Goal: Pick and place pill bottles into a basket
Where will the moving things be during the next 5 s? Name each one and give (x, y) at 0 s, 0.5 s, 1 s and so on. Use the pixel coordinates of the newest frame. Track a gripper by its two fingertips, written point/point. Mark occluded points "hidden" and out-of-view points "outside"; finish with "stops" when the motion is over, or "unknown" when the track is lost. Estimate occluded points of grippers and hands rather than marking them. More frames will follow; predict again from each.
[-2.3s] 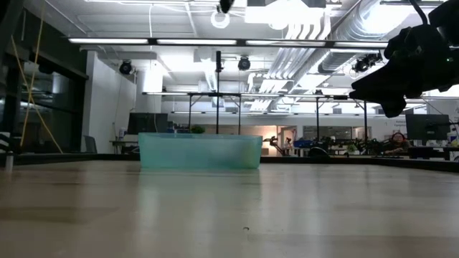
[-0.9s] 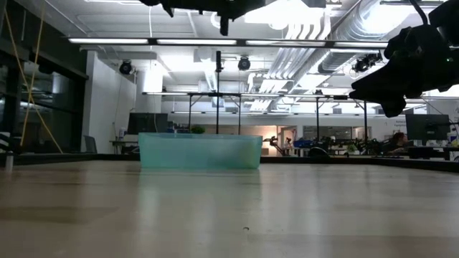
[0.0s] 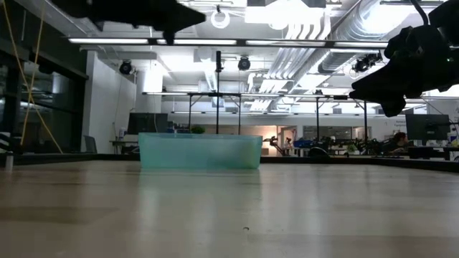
robot's left gripper: (207, 16)/(206, 15) (179, 41)/(179, 40) (152, 34)/(152, 32) (117, 46)/(116, 44) (113, 46)/(112, 45) (113, 41)/(112, 39) (113, 38)/(111, 37) (112, 41)/(111, 39) (112, 44)/(111, 43) (115, 55)/(115, 54) (117, 57)/(115, 56)
robot's right gripper: (353, 90)/(350, 97) (353, 90)/(350, 96) (354, 89)/(350, 95) (352, 84)/(349, 91) (352, 55)/(349, 58) (360, 45)/(360, 45) (368, 41)/(368, 41) (368, 45)/(368, 45) (368, 45)/(368, 45) (368, 49)/(368, 49) (366, 54)/(366, 54)

